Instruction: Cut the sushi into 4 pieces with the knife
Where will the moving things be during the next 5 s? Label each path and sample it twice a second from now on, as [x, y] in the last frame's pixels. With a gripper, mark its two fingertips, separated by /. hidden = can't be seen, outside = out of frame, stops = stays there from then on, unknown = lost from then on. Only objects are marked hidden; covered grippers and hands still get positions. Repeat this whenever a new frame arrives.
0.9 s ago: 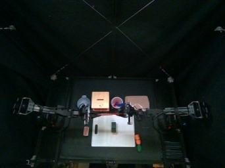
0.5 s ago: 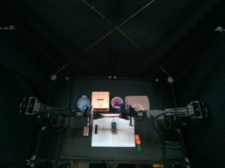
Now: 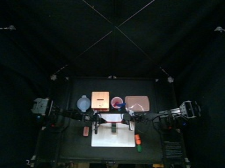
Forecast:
red plastic knife: [114, 122] [114, 123] [114, 124] [114, 124] [114, 124] [114, 124] [114, 125] [114, 126] [114, 127] [114, 127] [113, 125]
robot's left gripper: [106, 123]/[106, 123] [107, 124]/[107, 124] [108, 124]/[108, 125] [107, 124]/[107, 125] [108, 121]/[108, 122] [108, 124]/[108, 124] [107, 126]/[107, 126] [107, 127]/[107, 127] [107, 128]/[107, 128] [108, 126]/[108, 126] [107, 124]/[107, 124]
robot's right gripper: [121, 123]/[121, 122] [121, 123]/[121, 123] [122, 124]/[122, 123] [121, 124]/[121, 124] [121, 121]/[121, 121] [121, 124]/[121, 124] [121, 125]/[121, 125] [121, 126]/[121, 126] [121, 128]/[121, 127] [121, 127]/[121, 126] [120, 124]/[120, 124]

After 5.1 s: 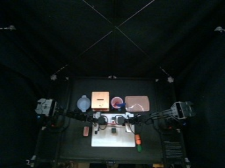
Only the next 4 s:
red plastic knife: [113, 124] [113, 127] [113, 129] [113, 130] [113, 131] [114, 131] stops
robot's left gripper: [107, 124]/[107, 125] [107, 126]/[107, 126] [107, 128]/[107, 128] [107, 129]/[107, 129] [107, 130]/[107, 130] [108, 131]/[108, 132] [108, 131]/[108, 131] [108, 131]/[108, 131] [109, 131]/[108, 134]
robot's right gripper: [120, 124]/[120, 124] [120, 127]/[120, 127] [120, 129]/[120, 128] [120, 129]/[120, 129] [120, 129]/[120, 129] [121, 129]/[121, 129] [121, 130]/[121, 130] stops

